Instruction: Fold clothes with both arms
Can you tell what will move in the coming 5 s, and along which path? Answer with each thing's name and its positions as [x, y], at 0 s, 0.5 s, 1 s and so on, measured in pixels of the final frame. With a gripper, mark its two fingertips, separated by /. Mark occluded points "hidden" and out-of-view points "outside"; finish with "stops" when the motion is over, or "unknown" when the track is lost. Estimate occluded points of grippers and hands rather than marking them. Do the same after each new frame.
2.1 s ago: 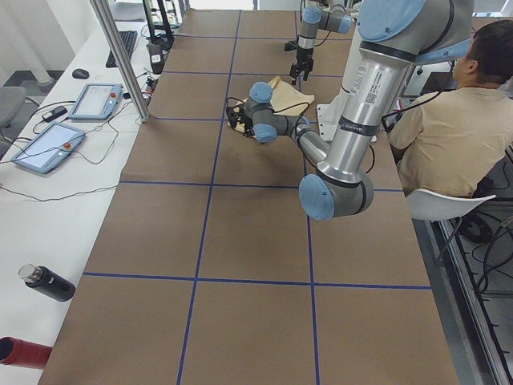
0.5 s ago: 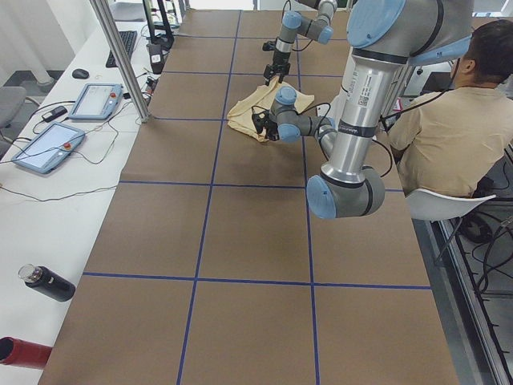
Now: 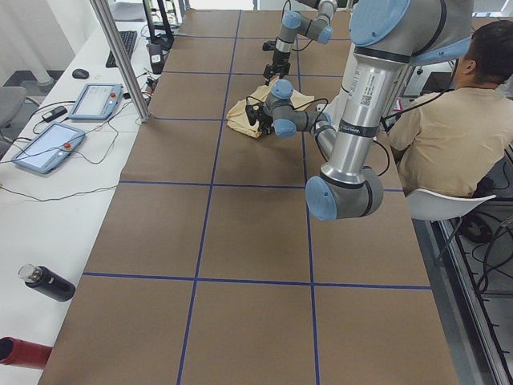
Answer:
pale yellow shirt: [265, 109] [258, 115] [251, 120] [244, 126] stops
robot's left gripper: [261, 130]/[261, 130] [228, 136]/[228, 136] [199, 135]/[199, 135] [195, 134]/[194, 126] [197, 133]/[196, 123] [197, 133]/[197, 122] [197, 133]/[197, 122] [197, 134]/[197, 123] [197, 134]/[197, 123] [198, 134]/[197, 123] [202, 131]/[202, 119]
robot's right gripper: [267, 86]/[279, 83] [266, 85]/[278, 82] [263, 83]/[275, 81] [264, 89]/[276, 88] [268, 100]/[281, 100] [269, 106]/[282, 105] [271, 107]/[283, 105] [272, 109]/[284, 107] [275, 110]/[280, 109] [276, 107]/[277, 107] [277, 104]/[277, 104]

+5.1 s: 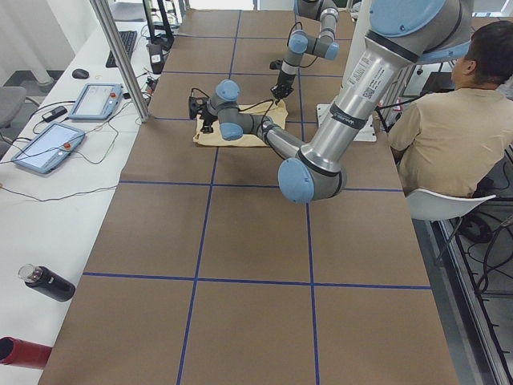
pale yellow shirt: [244, 124] [244, 124] [244, 124] [244, 124] [244, 124] [245, 123] [250, 122] [256, 120] [260, 119] [265, 118] [266, 118]
robot's left gripper: [205, 130]/[204, 119] [244, 136]/[240, 123] [278, 143]/[271, 128] [284, 143]/[278, 131] [288, 143]/[282, 133] [287, 142]/[284, 136] [286, 136]/[285, 136] [297, 121]/[297, 121] [303, 112]/[303, 112] [304, 112]/[304, 112] [307, 114]/[307, 114]
robot's right gripper: [277, 104]/[277, 104] [278, 102]/[279, 102] [279, 102]/[279, 102] [279, 102]/[280, 102] [279, 102]/[280, 102] [279, 102]/[280, 102] [279, 102]/[280, 102] [287, 97]/[287, 97] [300, 90]/[301, 90] [308, 90]/[309, 90] [310, 91]/[310, 90]

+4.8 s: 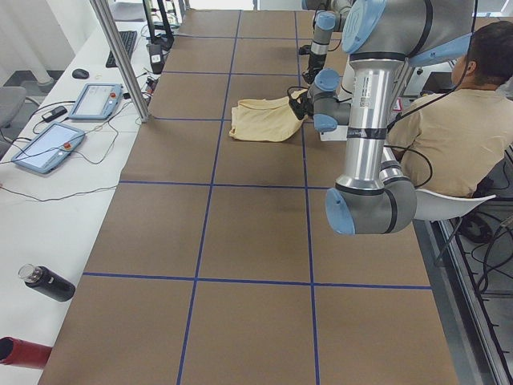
pale yellow shirt: [268, 118] [264, 118] [261, 119] [257, 119] [253, 119] [249, 119] stops
robot's left gripper: [305, 114]/[305, 114] [308, 114]/[308, 114] [286, 114]/[286, 114] [256, 121]/[256, 120] [238, 123]/[238, 123] [232, 126]/[232, 126] [220, 137]/[219, 132] [213, 138]/[210, 127] [208, 135]/[207, 124] [203, 141]/[204, 132] [203, 145]/[204, 135]
robot's right gripper: [310, 91]/[310, 91] [305, 89]/[305, 89] [280, 88]/[280, 88] [261, 93]/[261, 93] [248, 92]/[248, 92] [240, 97]/[240, 97] [226, 103]/[231, 102] [209, 95]/[223, 93] [216, 86]/[231, 84] [232, 95]/[244, 92] [245, 105]/[247, 105]

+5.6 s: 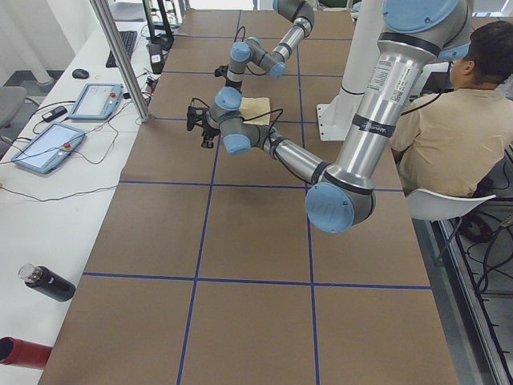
robot's left gripper: [203, 146]/[204, 136] [202, 146]/[203, 136] [197, 159]/[200, 149] [185, 190]/[191, 180] [175, 226]/[185, 215] [191, 243]/[201, 229] [209, 241]/[218, 221] [217, 247]/[228, 221] [218, 245]/[228, 219] [217, 240]/[228, 214] [222, 242]/[233, 216]
robot's right gripper: [230, 109]/[230, 109] [214, 97]/[214, 97] [211, 65]/[211, 65] [226, 28]/[226, 28] [248, 9]/[248, 9] [259, 5]/[259, 5] [259, 8]/[259, 8] [259, 9]/[259, 8] [259, 10]/[259, 4] stops

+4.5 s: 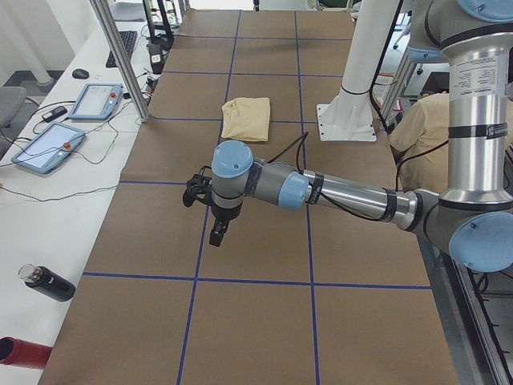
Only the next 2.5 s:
robot's left gripper: [217, 239]/[228, 214] [223, 242]/[233, 217] [224, 247]/[233, 221] [223, 248]/[233, 222] stops

